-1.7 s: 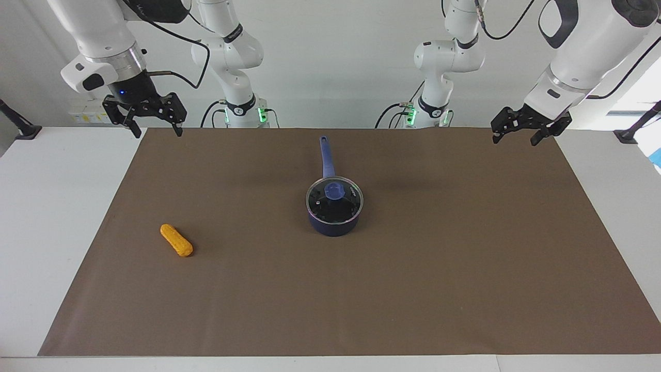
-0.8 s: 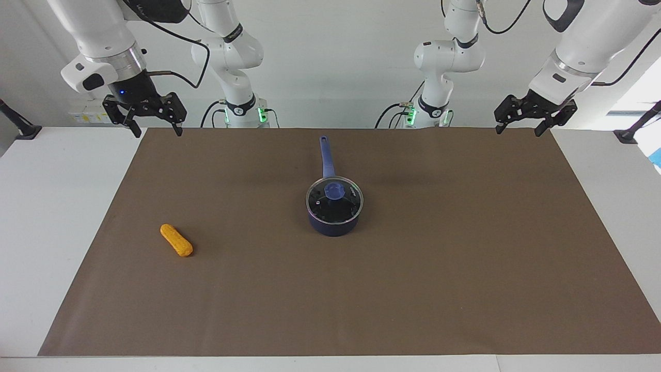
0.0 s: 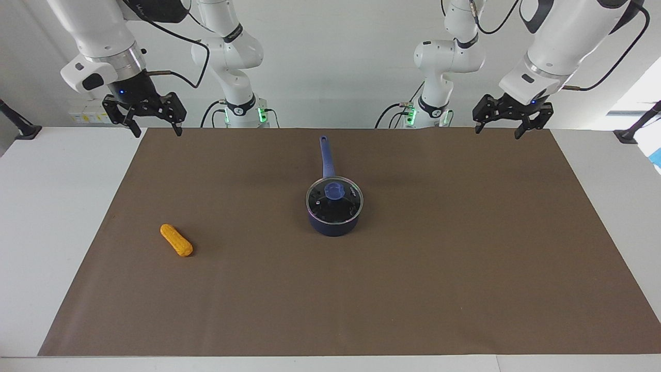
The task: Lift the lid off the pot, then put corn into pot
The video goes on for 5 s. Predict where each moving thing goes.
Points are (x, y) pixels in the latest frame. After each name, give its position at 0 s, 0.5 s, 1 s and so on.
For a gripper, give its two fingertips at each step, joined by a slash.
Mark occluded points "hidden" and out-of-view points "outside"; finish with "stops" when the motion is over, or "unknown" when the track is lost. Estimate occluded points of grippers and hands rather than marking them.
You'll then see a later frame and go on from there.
robot's left gripper: (481, 131)/(517, 135) (445, 137)/(481, 143) (403, 153)/(438, 156) (372, 169)/(405, 170) (340, 184)/(370, 183) (324, 189)/(354, 188) (319, 201)/(349, 198) (321, 200)/(350, 197) (323, 199)/(346, 196) stops
robot's right gripper: (140, 134)/(178, 133) (139, 134)/(178, 133) (139, 134)/(178, 133) (138, 134)/(177, 133) (148, 167)/(185, 162) (163, 219)/(196, 205) (168, 245)/(193, 224) (161, 251)/(185, 231) (169, 249)/(185, 237) (173, 246)/(184, 239) (170, 230)/(183, 226)

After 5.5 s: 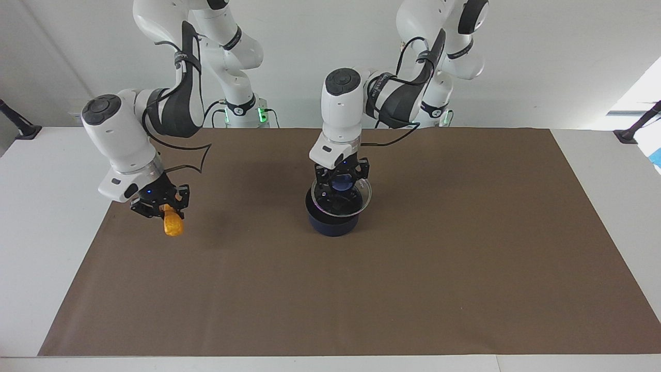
glass lid with blue knob: (342, 193) (345, 194) (414, 216) (469, 224) (491, 225) stops
yellow corn cob: (171, 219) (172, 217) (239, 203) (307, 201) (334, 204) stops
robot's left gripper: (336, 191)/(354, 188) (376, 203)/(395, 200) (427, 218)/(446, 216) (472, 221)/(491, 221) (490, 225)/(508, 226) (488, 227)/(505, 228) (486, 225)/(515, 228) (488, 218)/(518, 219) (492, 185)/(525, 186) (501, 155)/(535, 156) (507, 139)/(543, 140)
robot's right gripper: (167, 217)/(180, 213) (194, 208)/(207, 205) (261, 201)/(275, 199) (321, 201)/(333, 200) (326, 207)/(338, 206) (329, 206)/(340, 205) (328, 207)/(339, 206) (324, 206)/(343, 204) (319, 207)/(347, 203) (274, 202)/(307, 202) (222, 167)/(259, 170)

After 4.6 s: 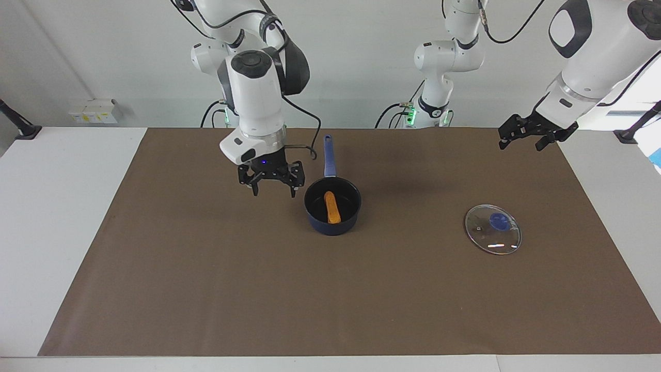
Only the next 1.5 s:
robot's left gripper: (503, 148)/(537, 149) (508, 138)/(543, 139) (507, 138)/(543, 139) (509, 132)/(544, 133)
robot's right gripper: (259, 195)/(293, 196) (205, 153)/(243, 157) (173, 123)/(210, 128) (153, 123)/(190, 125)

